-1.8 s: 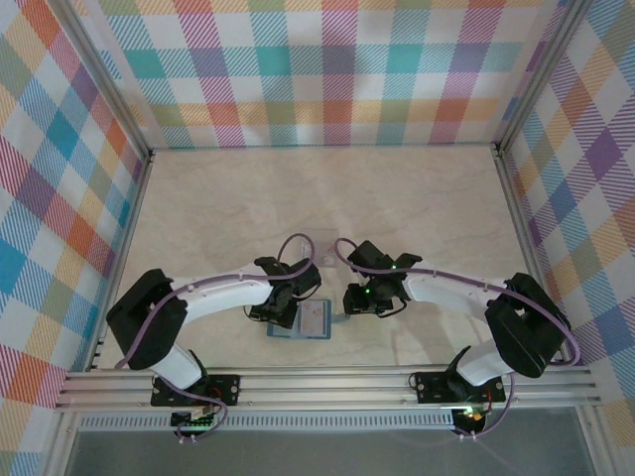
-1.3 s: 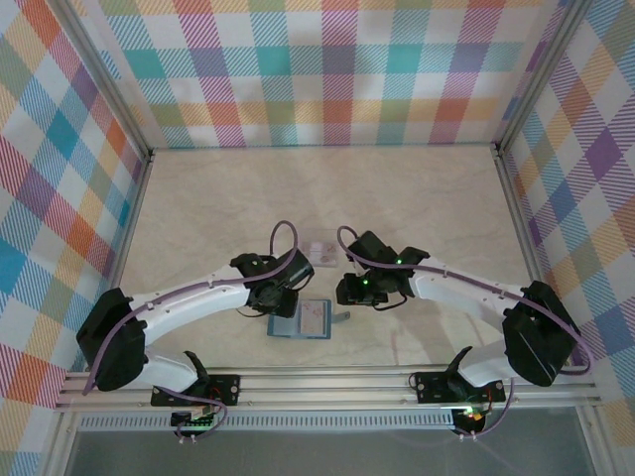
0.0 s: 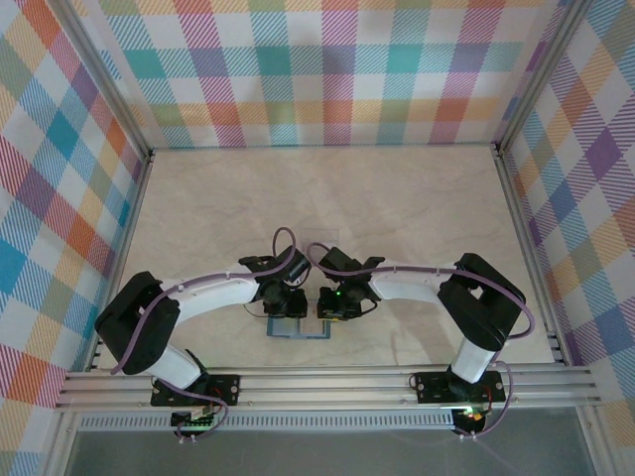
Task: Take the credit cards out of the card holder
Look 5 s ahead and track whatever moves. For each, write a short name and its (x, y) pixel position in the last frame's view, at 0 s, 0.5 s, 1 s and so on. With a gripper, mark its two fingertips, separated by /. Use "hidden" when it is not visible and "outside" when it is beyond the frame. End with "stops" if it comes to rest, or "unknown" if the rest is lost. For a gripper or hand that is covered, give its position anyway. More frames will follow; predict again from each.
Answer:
robot's left gripper: (298, 314)/(305, 315) (297, 316)/(305, 317) (291, 315)/(300, 317) (291, 311)/(300, 312) (294, 315)/(303, 315) (299, 313)/(307, 312) (301, 316)/(309, 315) (301, 316)/(304, 315) (298, 312)/(300, 312) (291, 315)/(292, 315) (301, 313)/(303, 313)

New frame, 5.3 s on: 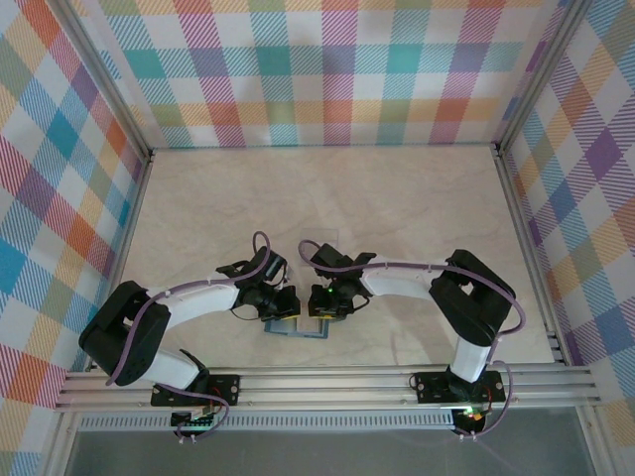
pale pink credit card: (308, 315) (293, 313) (290, 313) (295, 313) (296, 313) (295, 313) (295, 313) (294, 312) (294, 312) (294, 312) (298, 299)
robot's left gripper: (301, 313)/(302, 313) (289, 308)/(290, 308) (284, 306)/(286, 306) (294, 310)/(300, 311) (288, 307)/(299, 308) (283, 302)/(295, 301) (267, 306)/(276, 304) (278, 304)/(283, 303) (286, 306)/(288, 305) (289, 308)/(290, 308) (282, 289)/(288, 286)
robot's right gripper: (311, 311)/(318, 311) (312, 311)/(320, 310) (313, 311)/(321, 311) (314, 311)/(321, 311) (313, 311)/(321, 311) (311, 308)/(320, 308) (299, 305)/(310, 305) (296, 308)/(307, 308) (295, 308)/(304, 308) (293, 309)/(298, 309) (302, 298)/(303, 298)

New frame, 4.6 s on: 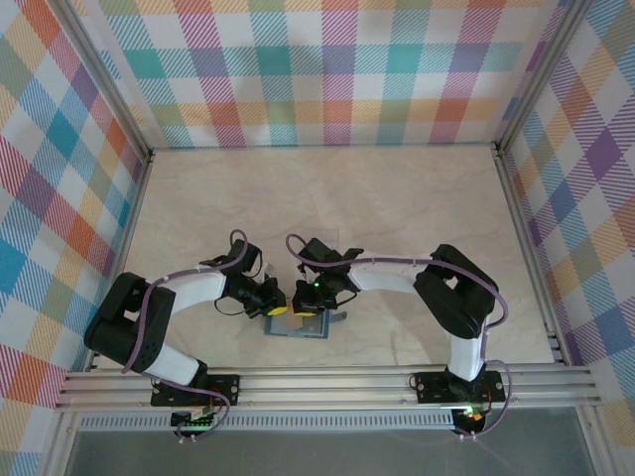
pale pink credit card: (294, 312) (299, 296) (304, 279) (306, 271) (303, 277) (305, 279) (314, 265) (325, 246) (322, 243) stops
robot's left gripper: (289, 308)/(290, 308) (280, 280)/(287, 278) (284, 253)/(290, 255) (293, 262)/(295, 267) (296, 285)/(296, 289) (297, 297)/(297, 297) (306, 280)/(306, 280) (321, 249)/(321, 250) (319, 232)/(319, 232) (317, 239)/(317, 239) (316, 249)/(315, 249)
robot's right gripper: (294, 309)/(297, 309) (303, 291)/(304, 291) (312, 263)/(312, 263) (309, 270)/(309, 270) (310, 272)/(310, 271) (310, 278)/(312, 267) (352, 245)/(364, 238) (375, 243)/(386, 238) (385, 239)/(395, 235) (391, 249)/(399, 247) (386, 250)/(395, 247)

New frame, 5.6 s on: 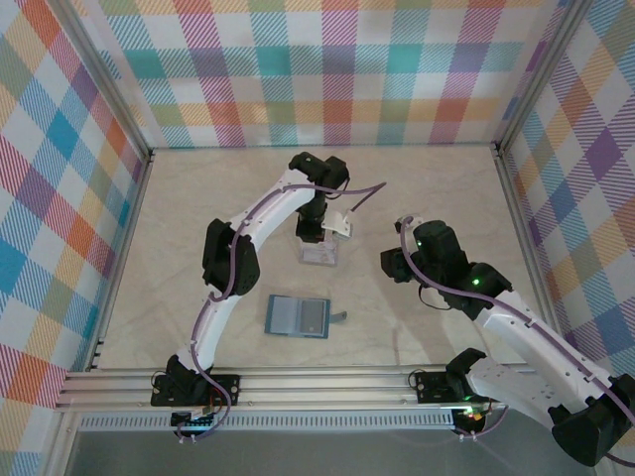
robot's left gripper: (316, 242)/(316, 242) (317, 247)/(317, 247) (324, 246)/(321, 255) (330, 225)/(331, 233) (314, 263)/(320, 268) (312, 291)/(320, 291) (310, 304)/(314, 303) (326, 311)/(331, 310) (326, 317)/(331, 316) (313, 316)/(326, 319) (287, 309)/(302, 315)
robot's right gripper: (385, 250)/(394, 247) (384, 249)/(394, 247) (379, 249)/(389, 247) (363, 258)/(379, 256) (340, 295)/(354, 298) (335, 309)/(344, 311) (342, 315)/(343, 315) (341, 315)/(343, 316) (342, 315)/(345, 315) stops

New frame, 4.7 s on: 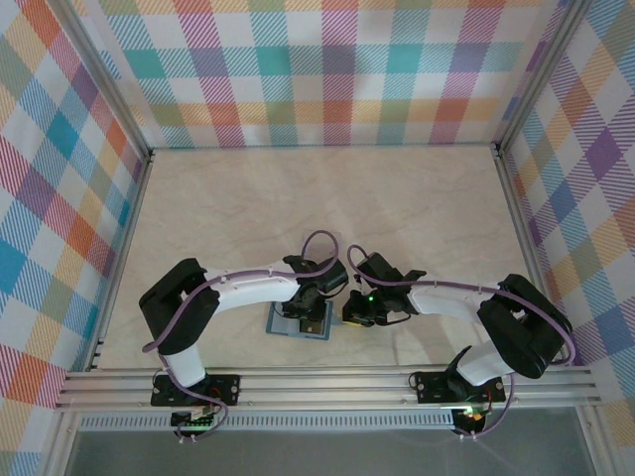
robot's left gripper: (302, 314)/(317, 318) (283, 307)/(297, 313) (268, 314)/(283, 321) (280, 306)/(295, 312) (315, 307)/(323, 309) (313, 312)/(317, 314) (322, 313)/(334, 316) (310, 317)/(321, 321) (300, 313)/(309, 316) (311, 310)/(318, 311) (333, 318)/(337, 317)
robot's right gripper: (343, 316)/(346, 316) (346, 318)/(350, 319) (346, 308)/(350, 308) (342, 297)/(353, 297) (331, 306)/(338, 308) (328, 311)/(335, 312) (345, 305)/(357, 307) (348, 312)/(351, 312) (349, 313)/(351, 313) (344, 309)/(350, 310) (345, 309)/(347, 309)

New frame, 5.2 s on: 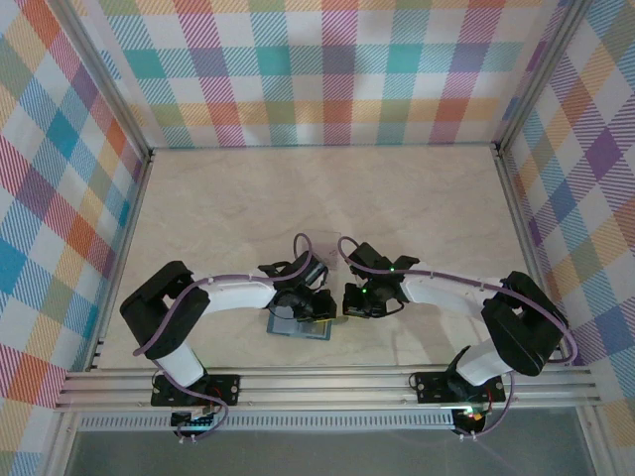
robot's left gripper: (334, 318)/(338, 317) (330, 316)/(334, 316) (324, 319)/(328, 319) (302, 314)/(318, 315) (285, 311)/(301, 316) (280, 314)/(296, 320) (282, 316)/(297, 321) (277, 313)/(292, 318) (285, 318)/(292, 320) (293, 316)/(295, 317) (302, 310)/(307, 311)

